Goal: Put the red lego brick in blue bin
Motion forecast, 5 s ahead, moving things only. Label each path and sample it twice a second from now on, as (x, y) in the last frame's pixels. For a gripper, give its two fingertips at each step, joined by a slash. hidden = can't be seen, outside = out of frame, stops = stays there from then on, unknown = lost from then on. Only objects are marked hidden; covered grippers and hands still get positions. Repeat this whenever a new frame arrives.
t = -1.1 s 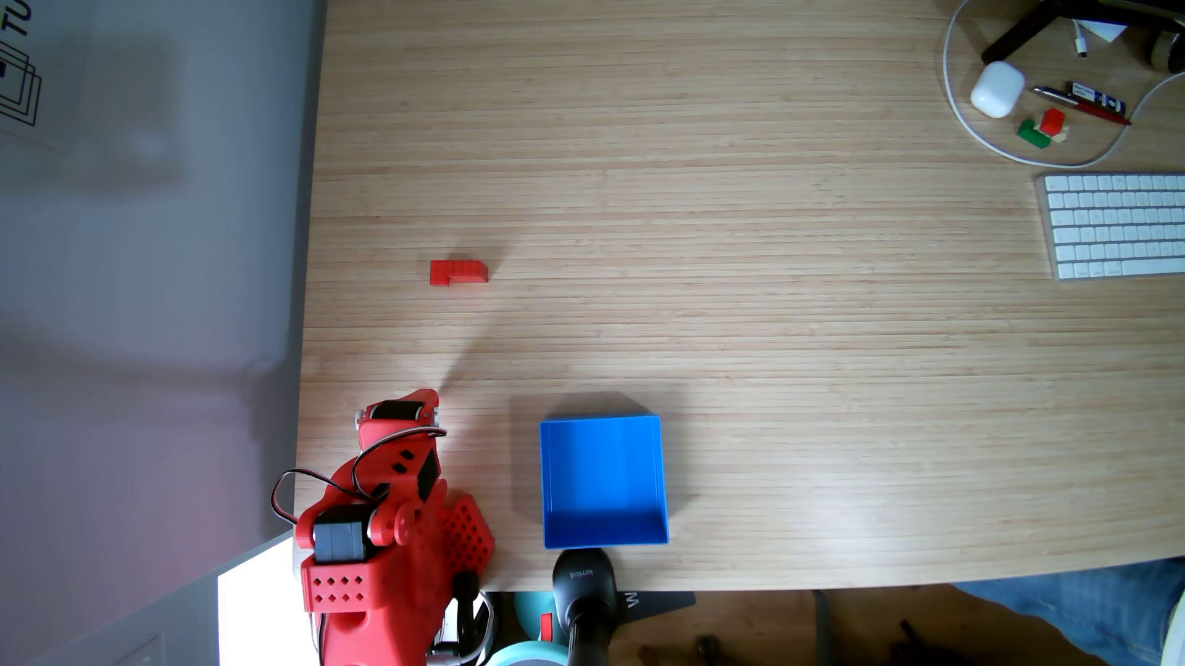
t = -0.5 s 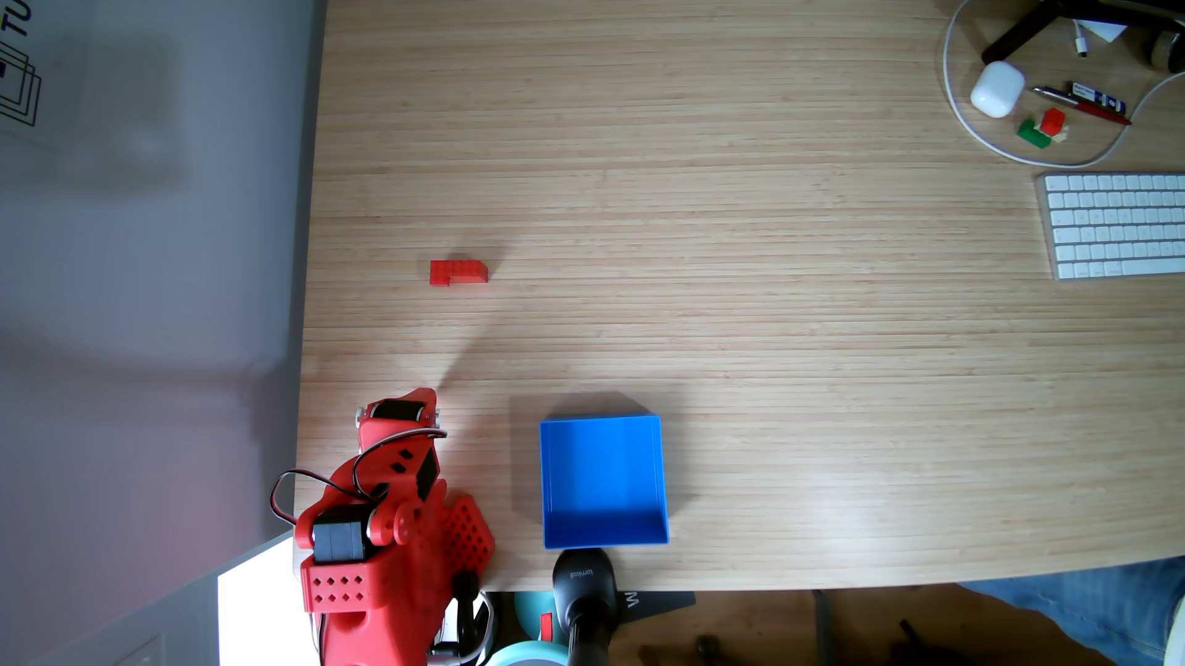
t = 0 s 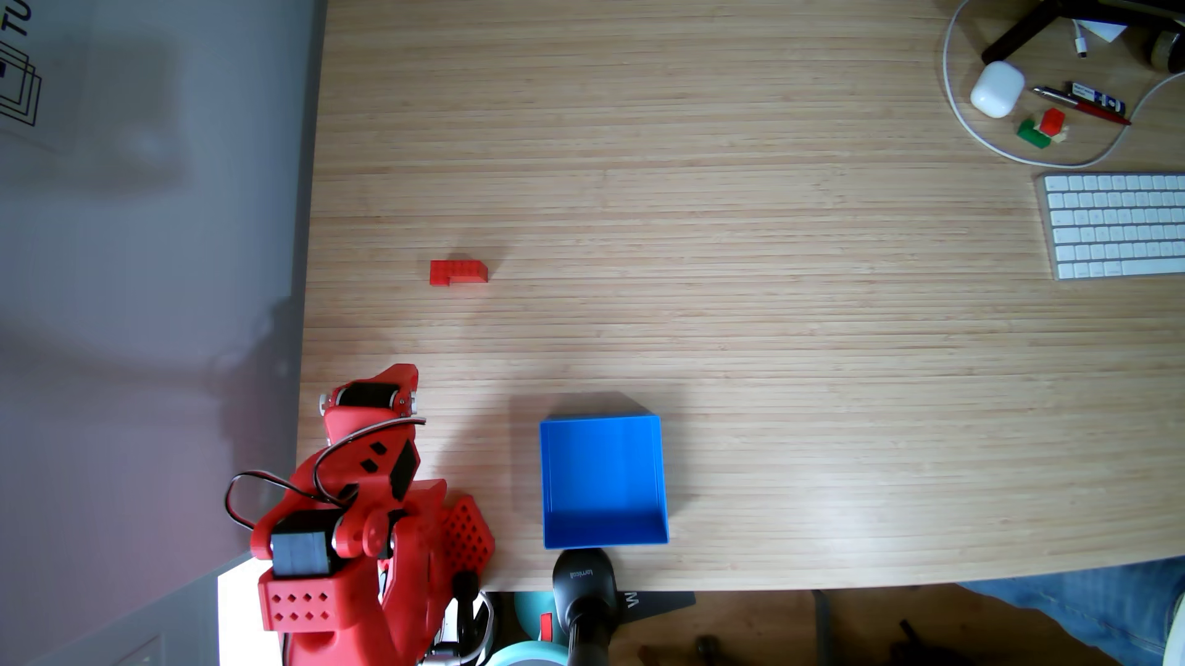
red lego brick: (457, 272) (457, 272) (457, 272) (457, 272) (457, 272) (454, 273) (465, 288) (498, 300) hidden hidden hidden
red robot gripper: (407, 366)/(413, 376) (415, 302)/(419, 339) (424, 248)/(427, 306) (440, 241)/(439, 295) (451, 247)/(448, 289) (456, 262)/(451, 286) (467, 277)/(461, 299) (514, 315)/(505, 336) (584, 432)/(568, 444) (607, 472)/(586, 480) (603, 466)/(579, 477)

